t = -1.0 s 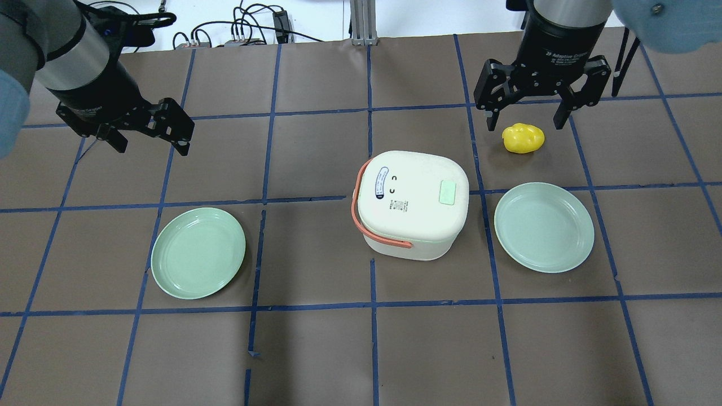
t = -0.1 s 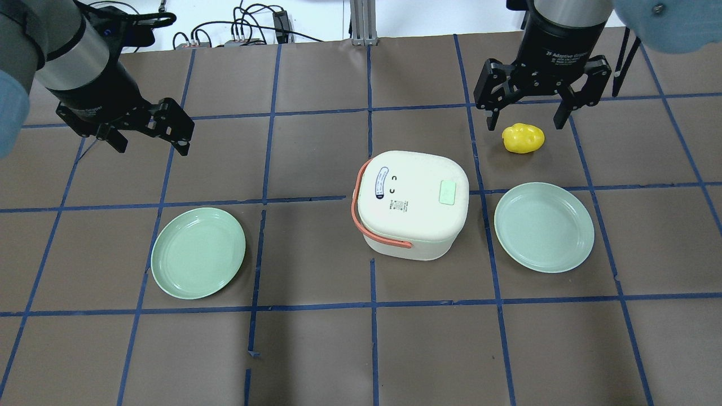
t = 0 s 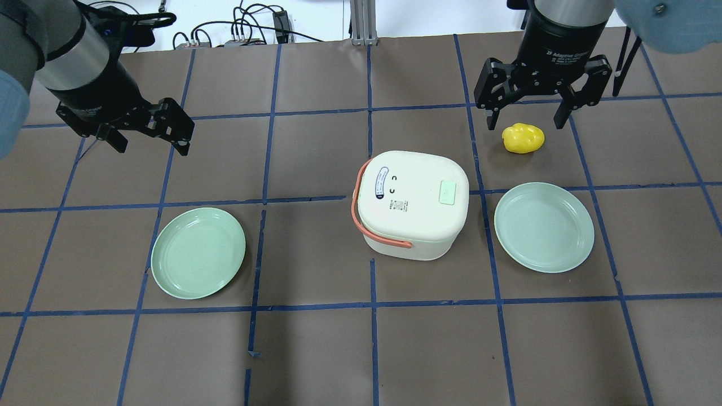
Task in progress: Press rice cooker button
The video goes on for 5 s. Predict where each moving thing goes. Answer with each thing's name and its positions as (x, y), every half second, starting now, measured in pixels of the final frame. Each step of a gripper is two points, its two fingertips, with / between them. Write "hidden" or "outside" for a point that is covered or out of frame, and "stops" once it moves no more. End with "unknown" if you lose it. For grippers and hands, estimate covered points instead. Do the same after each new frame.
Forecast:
robot's right gripper: (492, 126)/(554, 126) (481, 122)/(541, 121) (467, 140)/(510, 140) (464, 156)/(472, 156) (454, 168)/(460, 168) (448, 175)/(452, 175) (448, 176)/(450, 176) (448, 179)/(450, 179) (444, 180)/(446, 180) (443, 187)/(445, 187) (444, 187)/(446, 187)

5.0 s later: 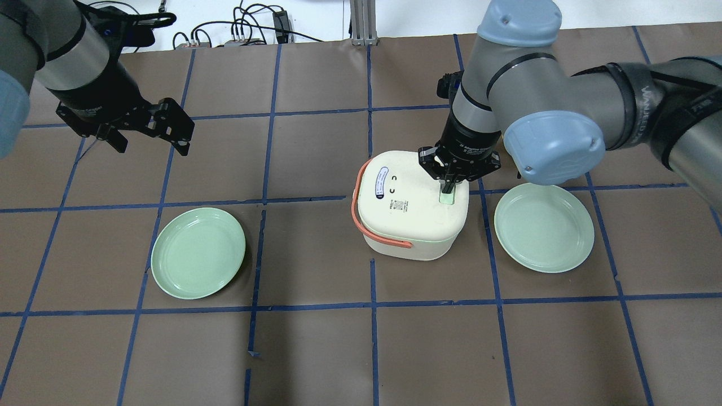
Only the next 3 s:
robot's right gripper: (444, 188)/(446, 188) (459, 149)/(471, 149) (476, 111)/(523, 111) (477, 114)/(537, 114) stops

